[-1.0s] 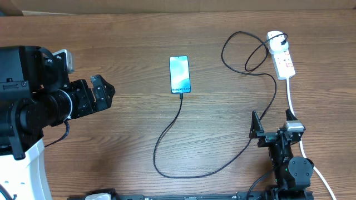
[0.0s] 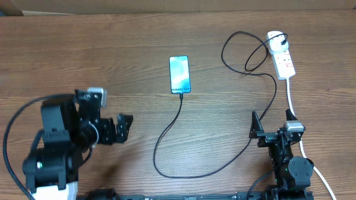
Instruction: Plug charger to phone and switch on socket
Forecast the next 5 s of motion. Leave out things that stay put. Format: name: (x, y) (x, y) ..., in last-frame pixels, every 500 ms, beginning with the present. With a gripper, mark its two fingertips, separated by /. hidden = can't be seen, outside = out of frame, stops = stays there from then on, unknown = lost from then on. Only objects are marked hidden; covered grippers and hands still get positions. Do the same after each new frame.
robot's left gripper: (100, 117)/(130, 119) (99, 104)/(130, 112) (101, 101)/(132, 110) (93, 104)/(126, 110) (82, 108)/(116, 110) (76, 117)/(106, 110) (79, 122)/(109, 115) stops

